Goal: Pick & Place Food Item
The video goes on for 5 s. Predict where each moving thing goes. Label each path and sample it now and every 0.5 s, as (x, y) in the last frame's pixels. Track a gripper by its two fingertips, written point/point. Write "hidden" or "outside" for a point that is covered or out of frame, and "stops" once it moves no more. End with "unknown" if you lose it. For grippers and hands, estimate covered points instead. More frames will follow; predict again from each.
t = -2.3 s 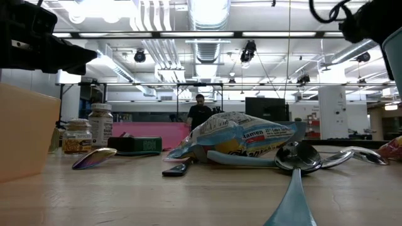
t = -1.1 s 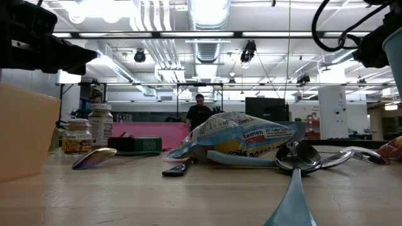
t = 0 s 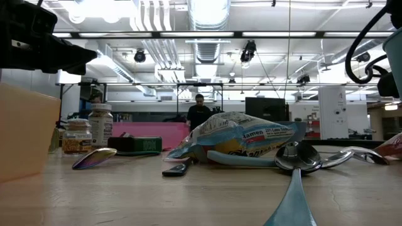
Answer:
red snack packet: (393, 147) (393, 146) (391, 143) (391, 143) (388, 136) (379, 104) (368, 68) (361, 36) (364, 9) hidden hidden
robot's right gripper: outside outside outside outside outside outside outside (393, 37)/(394, 38) outside outside outside

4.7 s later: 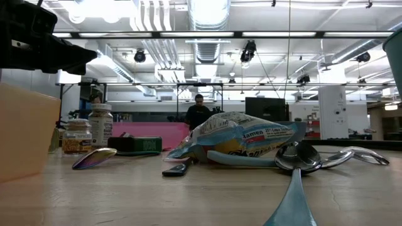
robot's right gripper: outside outside outside outside outside outside outside (355, 48)/(331, 49) (299, 62)/(280, 60) (294, 105)/(277, 96) (298, 127)/(280, 113)

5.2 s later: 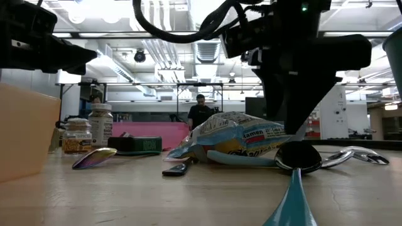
blue and yellow ramen packet: (232, 137) (232, 137) (232, 137) (232, 137) (231, 137) (230, 137) (229, 135) (229, 130) (229, 121) (229, 119) (233, 119)
metal spoon: (190, 161) (190, 161) (190, 161) (190, 161) (190, 161) (190, 161) (190, 161) (190, 161) (194, 160) (199, 159) (204, 159)
robot's right gripper: (290, 131)/(272, 117) (288, 142)/(273, 129) (285, 151)/(270, 137) (284, 151)/(269, 137) (281, 148)/(271, 138) (277, 144)/(274, 141) (276, 143)/(276, 142) (273, 133)/(273, 133) (265, 103)/(264, 103) (259, 99)/(259, 99) (262, 99)/(262, 99)

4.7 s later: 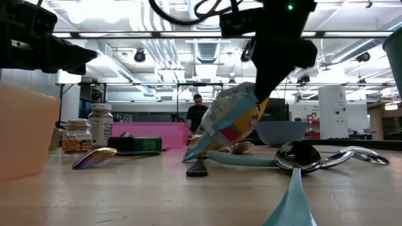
blue and yellow ramen packet: (229, 121) (236, 118) (243, 115) (251, 109) (260, 101) (266, 93) (263, 79) (276, 46) (309, 14) hidden hidden
metal spoon: (200, 159) (206, 159) (213, 159) (219, 158) (226, 157) (231, 156) stops
robot's right gripper: (258, 102)/(258, 102) (263, 98)/(263, 97) (267, 90)/(267, 89) (270, 82)/(270, 82) (272, 61)/(272, 61) (269, 52)/(269, 51) (265, 38)/(265, 38) (277, 2)/(277, 2) outside outside outside

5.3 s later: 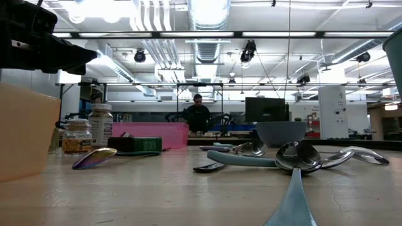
robot's right gripper: outside outside outside outside outside outside outside/(285, 7) (282, 47)/(282, 58) (269, 66)/(271, 72) (253, 64)/(254, 72) (245, 53)/(243, 63)

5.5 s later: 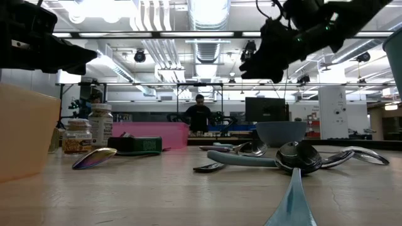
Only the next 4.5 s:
robot's left gripper: (95, 56)/(95, 56) (95, 56)/(95, 56) (95, 56)/(95, 56) (95, 56)/(95, 56) (95, 56)/(95, 56) (95, 56)/(95, 56) (94, 55)/(94, 55) (99, 44)/(99, 44) (75, 71)/(75, 71) (48, 61)/(48, 61)
robot's right gripper: (240, 70)/(242, 77) (244, 55)/(244, 63) (241, 46)/(242, 55) stops

